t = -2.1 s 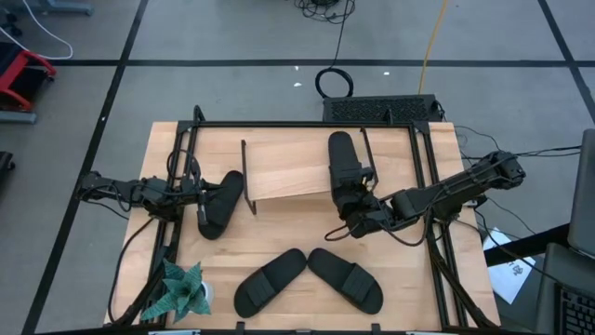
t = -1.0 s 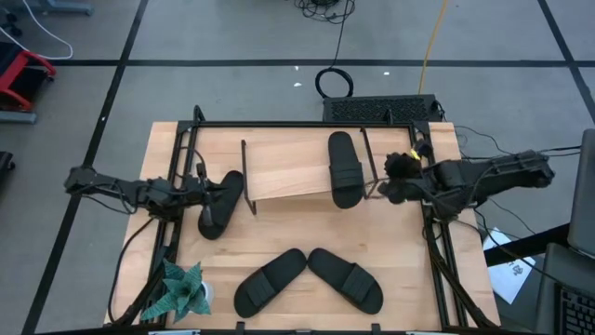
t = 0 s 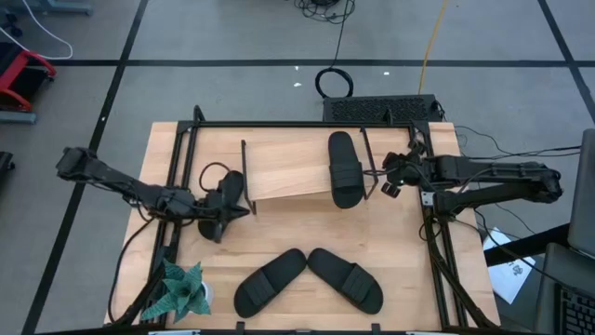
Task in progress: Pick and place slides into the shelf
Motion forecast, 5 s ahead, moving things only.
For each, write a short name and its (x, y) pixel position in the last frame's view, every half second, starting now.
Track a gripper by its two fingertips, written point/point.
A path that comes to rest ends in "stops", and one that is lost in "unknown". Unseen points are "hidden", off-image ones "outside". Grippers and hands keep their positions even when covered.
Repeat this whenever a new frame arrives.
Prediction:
robot's left gripper: (250, 211)/(250, 213) (255, 210)/(255, 211) (252, 204)/(252, 205) (252, 195)/(252, 196) (252, 196)/(252, 197) (254, 216)/(254, 217) (252, 222)/(252, 223) (247, 216)/(247, 217) (239, 204)/(239, 204) (234, 191)/(234, 191) (226, 171)/(226, 171)
robot's right gripper: (388, 161)/(388, 161) (384, 163)/(384, 163) (380, 168)/(380, 168) (375, 173)/(375, 173) (375, 177)/(375, 177) (379, 174)/(379, 174) (392, 205)/(392, 205) (376, 211)/(376, 211) (375, 213)/(375, 213) (374, 221)/(374, 221) (374, 220)/(374, 220)

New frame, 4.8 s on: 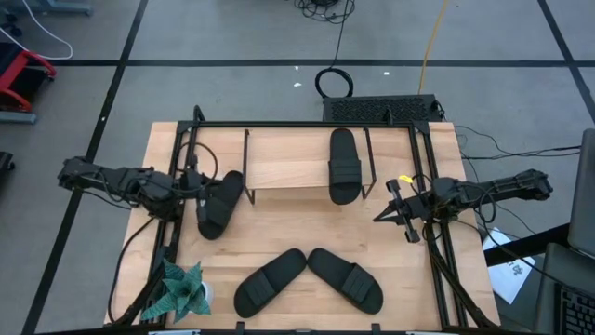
robot's left gripper: (229, 183)/(229, 183) (230, 178)/(230, 178) (230, 188)/(231, 192) (220, 187)/(221, 200) (218, 191)/(219, 204) (219, 199)/(221, 212) (216, 206)/(219, 226) stops

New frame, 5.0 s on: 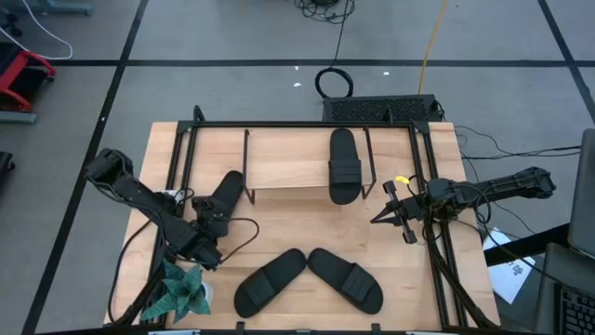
black slide sandal: (220, 205) (220, 205) (221, 204) (222, 200) (221, 199) (213, 199) (211, 186) (216, 179) (221, 171) stops
robot's left gripper: (214, 206)/(216, 228) (214, 204)/(216, 225) (218, 201)/(221, 222) (222, 197)/(226, 216) (222, 202)/(224, 208) (213, 200)/(213, 200) (211, 189)/(211, 189) (220, 186)/(220, 186) (222, 175)/(222, 175) (225, 184)/(225, 184) (224, 177)/(224, 177)

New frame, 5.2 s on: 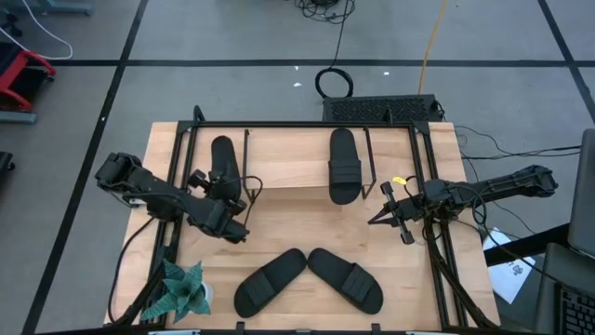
black slide sandal: (226, 174) (219, 188) (220, 217) (219, 242) (247, 232) (277, 198) (287, 170) (289, 159) stops
robot's left gripper: (224, 175)/(224, 175) (218, 186)/(218, 186) (222, 211)/(222, 211) (225, 235)/(225, 235) (246, 236)/(246, 236) (273, 196)/(273, 196) (285, 165)/(285, 165) (285, 154)/(285, 154) (290, 157)/(290, 157) (292, 161)/(292, 162) (294, 165)/(294, 165)

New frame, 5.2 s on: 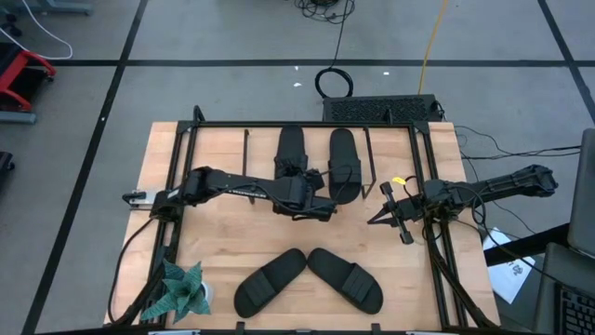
robot's left gripper: (295, 166)/(295, 166) (296, 170)/(296, 171) (294, 168)/(297, 179) (298, 171)/(300, 186) (298, 178)/(300, 195) (292, 218)/(292, 219) (292, 189)/(292, 189) (264, 165)/(264, 165) (273, 149)/(273, 149) (241, 171)/(241, 171) (242, 201)/(242, 201)
robot's right gripper: (368, 223)/(368, 223) (368, 223)/(368, 223) (368, 223)/(368, 223) (368, 223)/(368, 223) (368, 223)/(368, 223) (368, 222)/(368, 222) (366, 223)/(366, 223) (367, 221)/(367, 221) (366, 222)/(366, 222) (367, 220)/(367, 220) (364, 211)/(364, 211)

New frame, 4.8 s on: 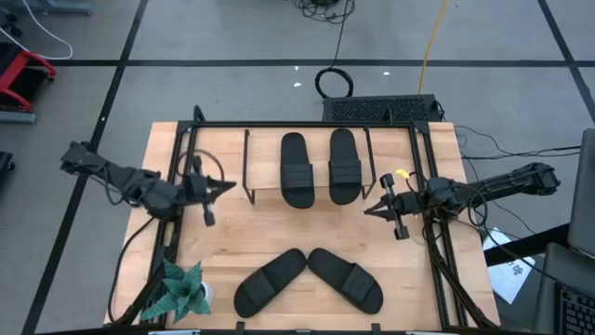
robot's left gripper: (237, 184)/(237, 184) (242, 203)/(242, 203) (241, 208)/(241, 208) (240, 208)/(241, 208) (238, 202)/(239, 203) stops
robot's right gripper: (365, 213)/(365, 213) (363, 212)/(363, 212) (362, 213)/(362, 213) (360, 215)/(360, 215) (360, 214)/(360, 214) (359, 221)/(359, 221) (362, 227)/(362, 220) (369, 241)/(369, 231) (363, 250)/(363, 241) (364, 260)/(364, 251) (369, 279)/(370, 271)

